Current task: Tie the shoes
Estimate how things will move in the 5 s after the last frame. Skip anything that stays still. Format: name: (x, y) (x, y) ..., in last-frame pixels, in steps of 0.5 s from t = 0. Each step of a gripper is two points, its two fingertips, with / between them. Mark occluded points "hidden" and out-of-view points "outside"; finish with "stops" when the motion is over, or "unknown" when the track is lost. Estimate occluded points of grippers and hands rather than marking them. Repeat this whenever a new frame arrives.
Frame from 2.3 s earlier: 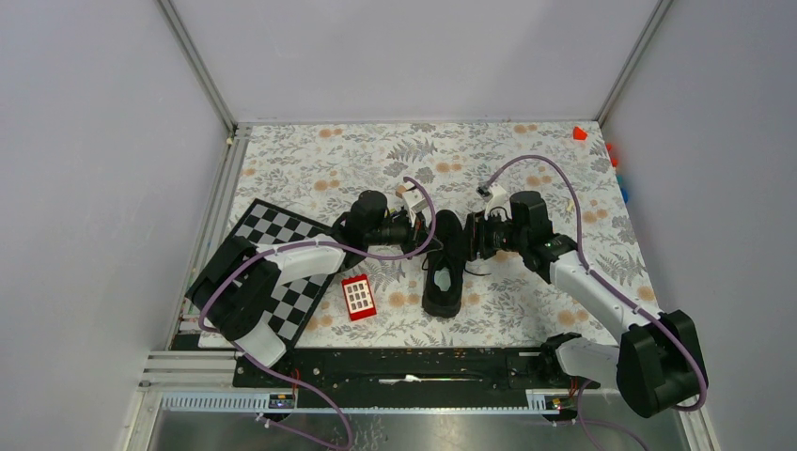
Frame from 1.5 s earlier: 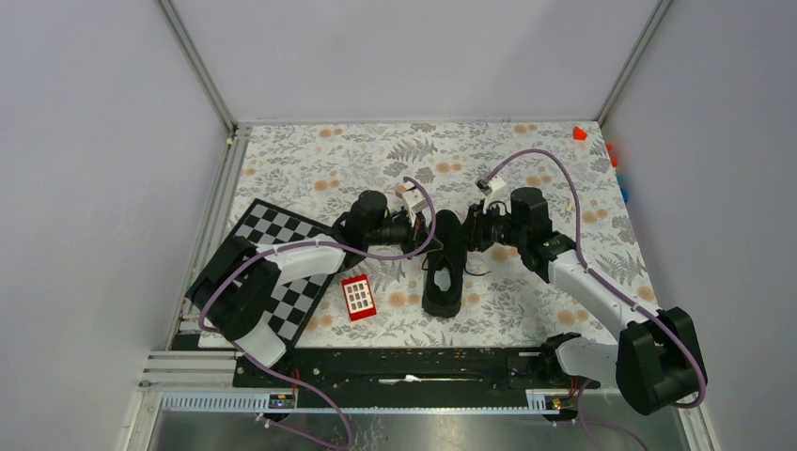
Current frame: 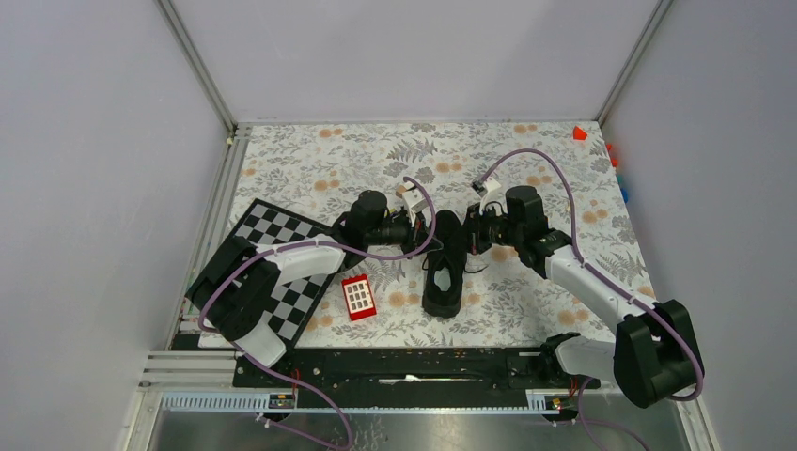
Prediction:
robot's right gripper: (448, 240)/(448, 240) (443, 246)/(443, 246) (442, 246)/(442, 246) (440, 239)/(440, 239) (438, 240)/(438, 240) (440, 242)/(440, 242) (444, 250)/(444, 250) (450, 265)/(450, 265) (449, 260)/(450, 259) (446, 257)/(455, 252) (449, 247)/(456, 243)

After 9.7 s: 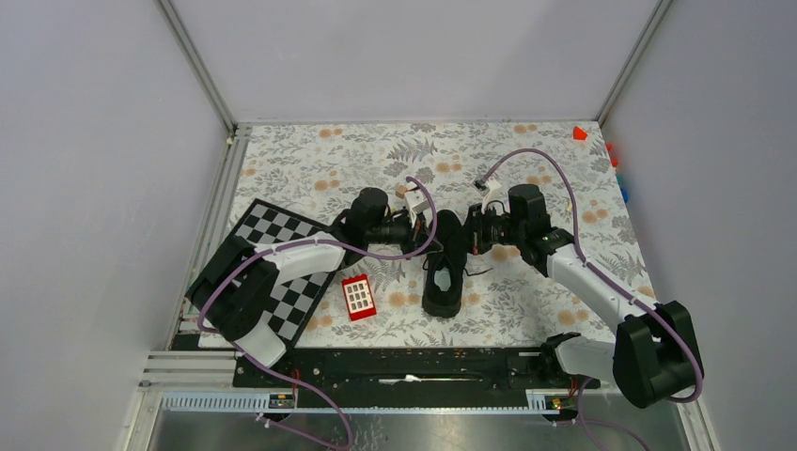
robot's right gripper: (447, 243)/(447, 243) (443, 247)/(443, 247) (440, 247)/(440, 247) (437, 246)/(437, 246) (440, 234)/(440, 234) (444, 238)/(444, 238) (453, 241)/(453, 241) (448, 223)/(448, 223) (451, 229)/(451, 229) (459, 237)/(459, 237) (459, 247)/(459, 247)

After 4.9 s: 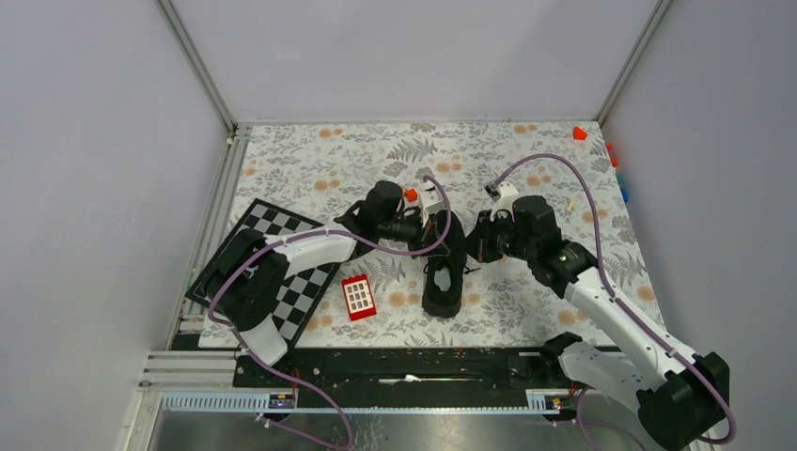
robot's left gripper: (449, 251)/(450, 251) (451, 249)/(451, 249) (450, 250)/(451, 251) (448, 251)/(449, 255) (431, 235)/(439, 254) (441, 217)/(452, 236) (449, 225)/(456, 237) (452, 230)/(458, 241) (454, 233)/(460, 243) (455, 238)/(455, 238) (450, 241)/(451, 241)
robot's right gripper: (459, 245)/(459, 245) (452, 256)/(465, 252) (453, 231)/(462, 233) (450, 226)/(450, 226) (449, 226)/(449, 226) (447, 226)/(447, 226) (447, 225)/(447, 225) (447, 225)/(447, 225) (447, 225)/(447, 225) (447, 225)/(447, 225) (443, 222)/(453, 224)

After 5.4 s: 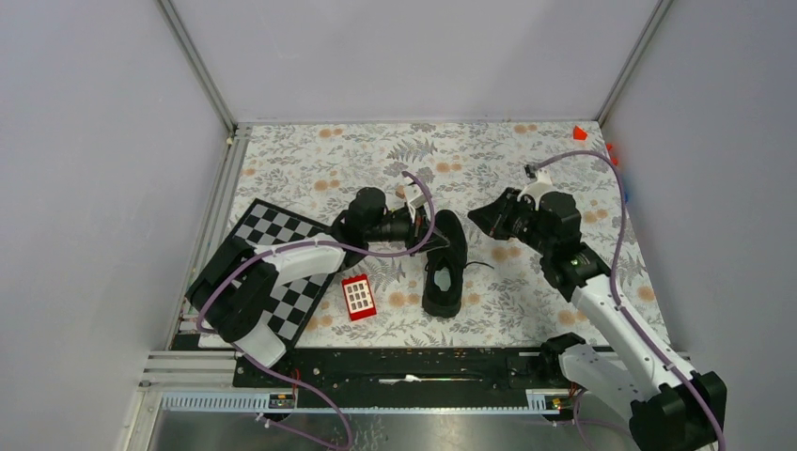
robot's right gripper: (469, 213)/(470, 213) (448, 247)/(454, 246) (441, 245)/(446, 243) (439, 243)/(443, 242) (443, 241)/(443, 241) (451, 245)/(451, 245) (457, 249)/(457, 249) (450, 249)/(457, 248) (444, 245)/(451, 244) (447, 237)/(447, 237) (454, 241)/(454, 241)

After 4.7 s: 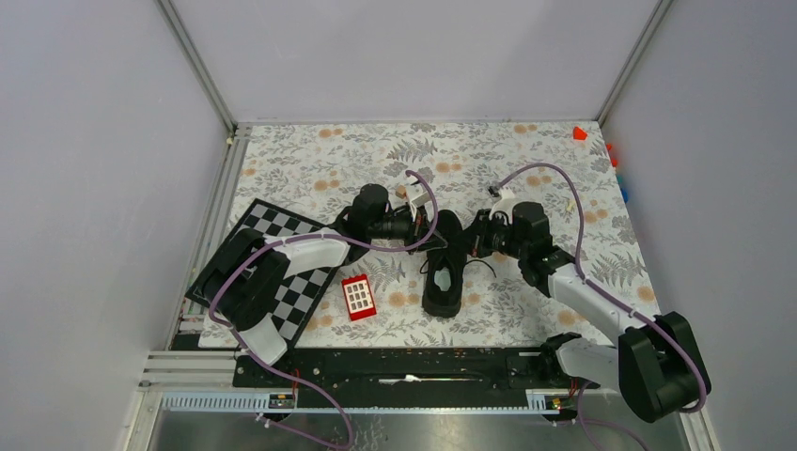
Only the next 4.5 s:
robot's right gripper: (451, 239)/(451, 239) (460, 243)/(460, 243) (464, 248)/(464, 248) (465, 244)/(465, 244) (466, 249)/(466, 249) (462, 251)/(463, 251) (460, 241)/(469, 241) (451, 240)/(463, 237) (449, 242)/(454, 241) (453, 238)/(453, 238)

